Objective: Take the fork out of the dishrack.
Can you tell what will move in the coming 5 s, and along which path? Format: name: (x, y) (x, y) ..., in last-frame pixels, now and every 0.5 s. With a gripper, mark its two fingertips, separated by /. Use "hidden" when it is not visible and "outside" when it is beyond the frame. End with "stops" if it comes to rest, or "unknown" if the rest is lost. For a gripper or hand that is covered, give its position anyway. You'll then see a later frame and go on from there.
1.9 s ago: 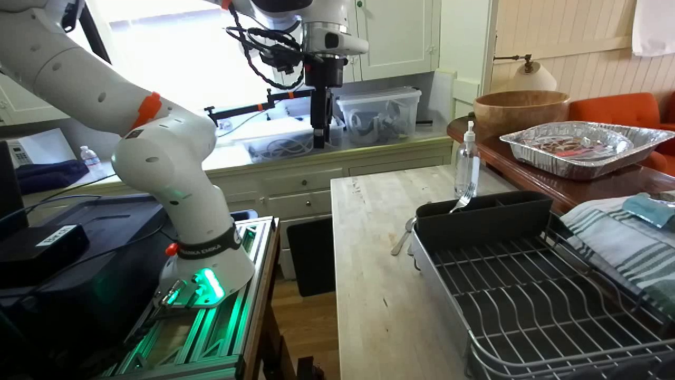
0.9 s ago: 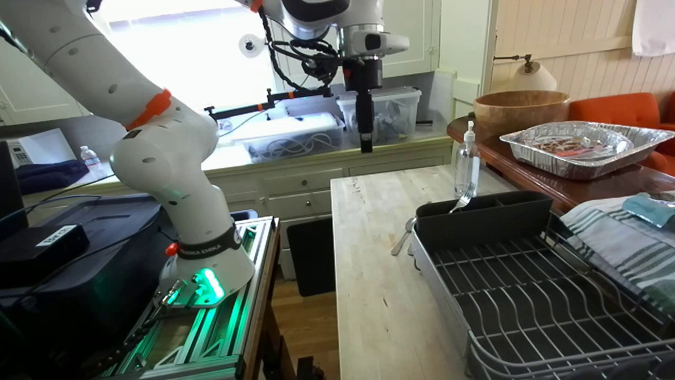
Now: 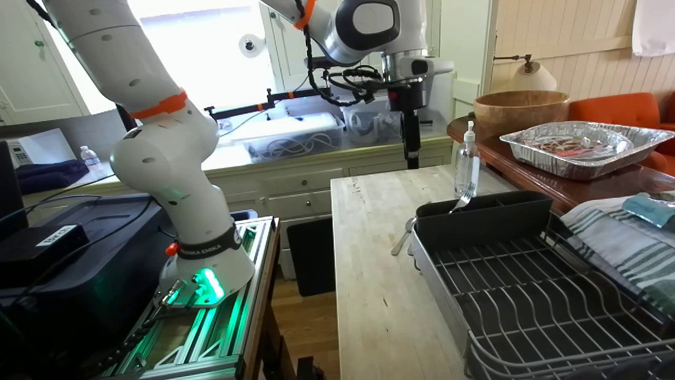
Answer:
gripper: (415, 169)/(410, 161) (424, 177)/(421, 168) (426, 179)/(423, 168) (440, 185)/(436, 173) (452, 189)/(447, 175) (458, 192)/(453, 176) (466, 197)/(461, 180) (467, 198)/(465, 190) (469, 196)/(469, 195) (471, 194)/(471, 193) (475, 183)/(474, 183)

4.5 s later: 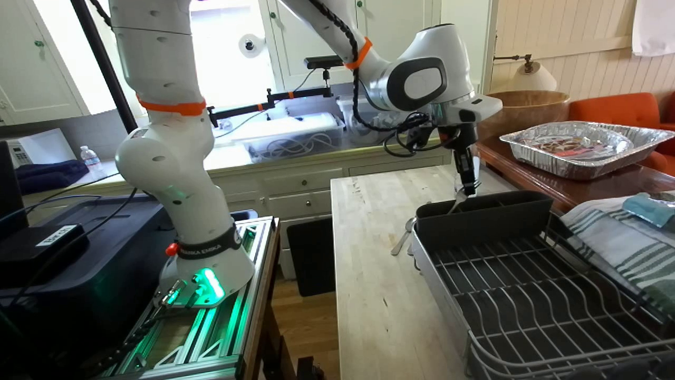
silver fork: (455, 206) (456, 200) (452, 192) (442, 183) (419, 179) (401, 183) (390, 193) (383, 210) (378, 225) (377, 237) (379, 245)
gripper: (471, 194)/(471, 193) (475, 184)/(474, 184) (474, 165)/(474, 165) (465, 149)/(464, 149) (438, 147)/(437, 147) (417, 154)/(416, 154) (403, 166)/(403, 166) (395, 186)/(394, 186) (392, 202)/(391, 202) (389, 216)/(388, 216) (391, 227)/(390, 226)

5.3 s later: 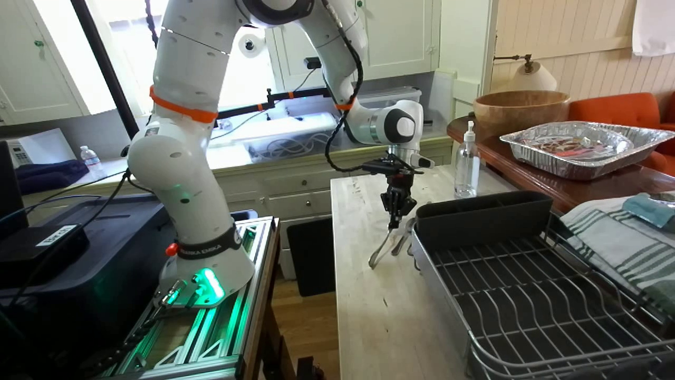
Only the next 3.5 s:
gripper: (395, 228)/(394, 227) (402, 228)/(401, 228) (409, 230)/(404, 228) (417, 227)/(402, 222) (419, 217)/(401, 211) (421, 198)/(410, 190) (419, 187)/(414, 177) (415, 179)/(412, 169)

